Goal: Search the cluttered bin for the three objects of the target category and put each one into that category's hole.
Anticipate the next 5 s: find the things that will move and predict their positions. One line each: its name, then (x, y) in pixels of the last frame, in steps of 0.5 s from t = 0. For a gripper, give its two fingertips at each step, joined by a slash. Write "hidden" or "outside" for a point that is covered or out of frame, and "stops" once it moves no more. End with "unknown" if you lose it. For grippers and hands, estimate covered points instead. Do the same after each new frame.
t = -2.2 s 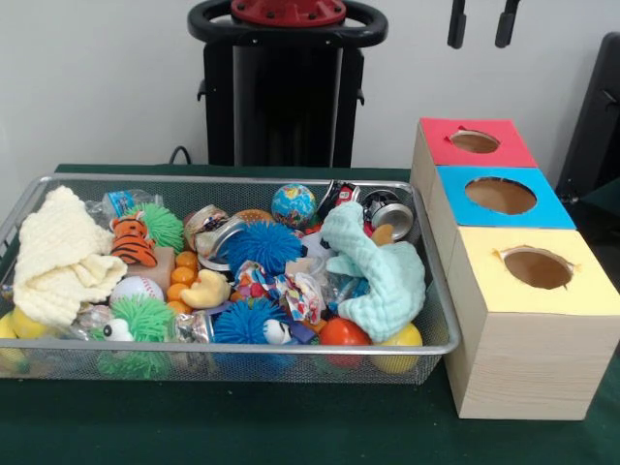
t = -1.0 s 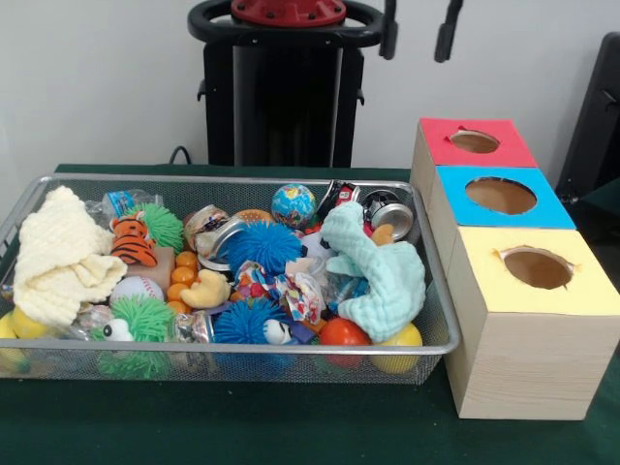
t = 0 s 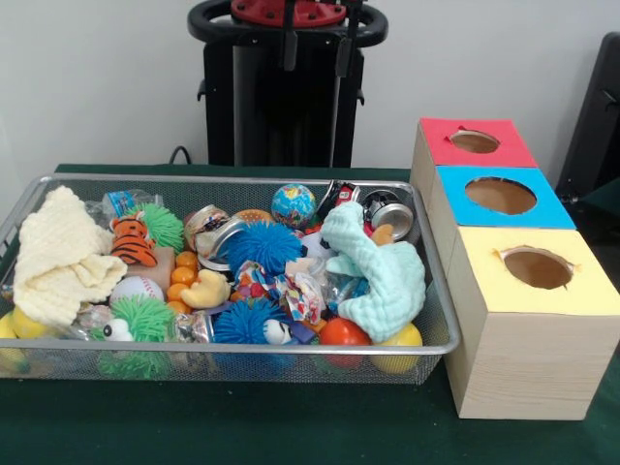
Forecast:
gripper: (329, 71)/(288, 66) (301, 82)/(261, 76) (279, 116)/(242, 110) (291, 139)/(255, 134) (296, 152)/(259, 147) (303, 161)/(266, 156) (315, 156)/(278, 152) (328, 148)/(291, 145) (327, 144)/(289, 140) (323, 149)/(281, 145) (314, 183)/(273, 180)

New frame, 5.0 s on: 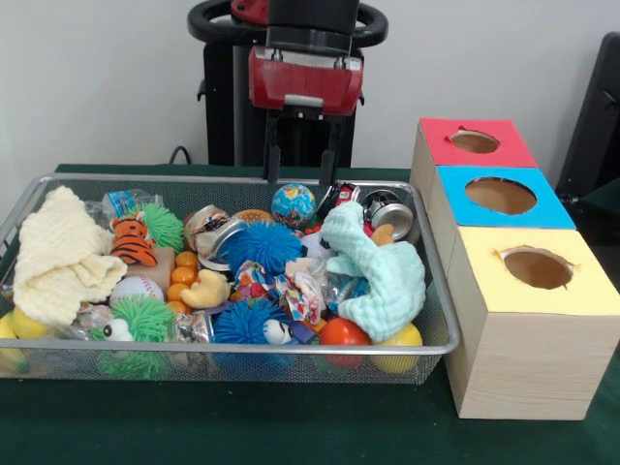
crumpled colorful wrapping paper: (282, 292) (282, 292) (282, 292) (281, 296) (280, 302) (278, 304) (282, 305) stops
gripper: (314, 183)/(273, 180) (314, 227)/(276, 225) (319, 247)/(284, 246) (320, 273)/(285, 272) (314, 288)/(279, 287) (311, 290)/(276, 289) (308, 290)/(275, 289) (291, 289)/(291, 289) (290, 288)/(290, 288) (296, 243)/(296, 243) (302, 217)/(302, 217)

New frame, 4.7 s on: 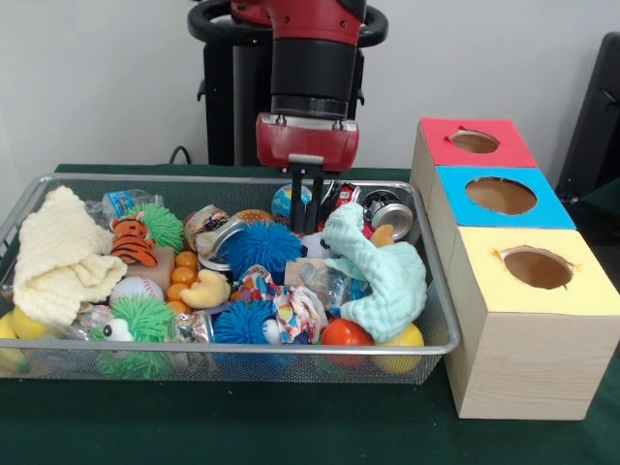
gripper: (300, 229)/(300, 229) (301, 221)/(300, 221) (320, 227)/(284, 225) (320, 241)/(283, 239) (310, 264)/(275, 262) (293, 283)/(257, 279) (281, 293)/(246, 289) (287, 287)/(252, 284) (296, 267)/(259, 264) (294, 258)/(256, 255) (291, 256)/(253, 253)

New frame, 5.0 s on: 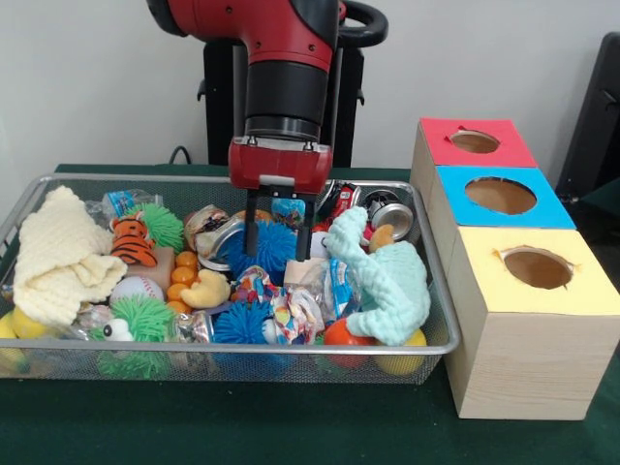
crumpled colorful wrapping paper: (282, 305) (282, 305) (282, 305) (282, 305) (283, 307) (285, 307) (284, 305) (288, 309) (291, 313) stops
gripper: (291, 256)/(253, 253) (275, 256)/(236, 252) (261, 257)/(222, 252) (275, 266)/(238, 263) (290, 270)/(253, 267) (292, 270)/(255, 267) (280, 270)/(242, 267) (290, 274)/(253, 271) (313, 283)/(276, 281) (314, 287)/(278, 285) (305, 290)/(269, 288)

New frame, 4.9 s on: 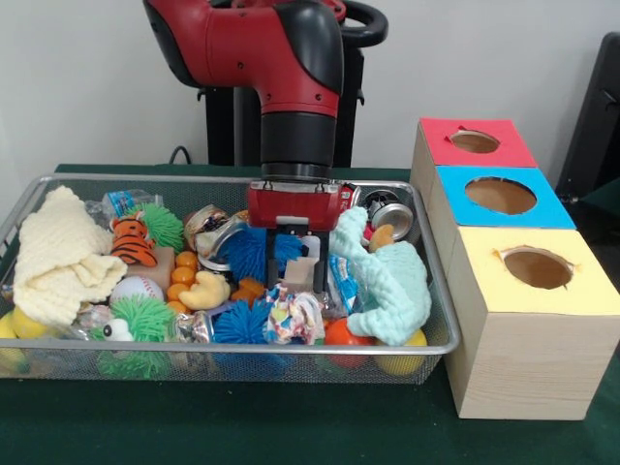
crumpled colorful wrapping paper: (292, 315) (282, 312) (277, 310) (282, 310) (277, 286) (274, 263) (283, 241) (329, 221) (355, 204) (366, 191) (391, 177)
gripper: (307, 289)/(272, 287) (273, 293)/(251, 291) (261, 293)/(261, 293) (266, 285)/(266, 285) (277, 241)/(277, 241) (266, 219)/(266, 219) (290, 200)/(290, 200) (336, 178)/(336, 178) (356, 164)/(356, 164) (367, 150)/(367, 150) (395, 134)/(395, 134)

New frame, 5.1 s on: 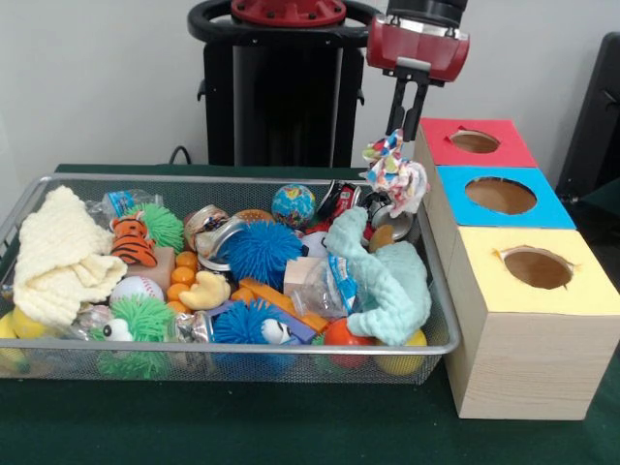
crumpled colorful wrapping paper: (396, 174) (416, 161) (433, 153) (453, 150) (470, 148) (488, 145) (500, 153) (508, 163) (489, 175) (481, 187) (494, 194)
gripper: (397, 133)/(397, 133) (412, 120)/(412, 120) (428, 113)/(428, 113) (454, 108)/(454, 108) (468, 108)/(468, 108) (489, 104)/(489, 104) (503, 112)/(503, 112) (508, 120)/(508, 120) (489, 134)/(489, 134) (482, 148)/(482, 148) (494, 151)/(494, 151)

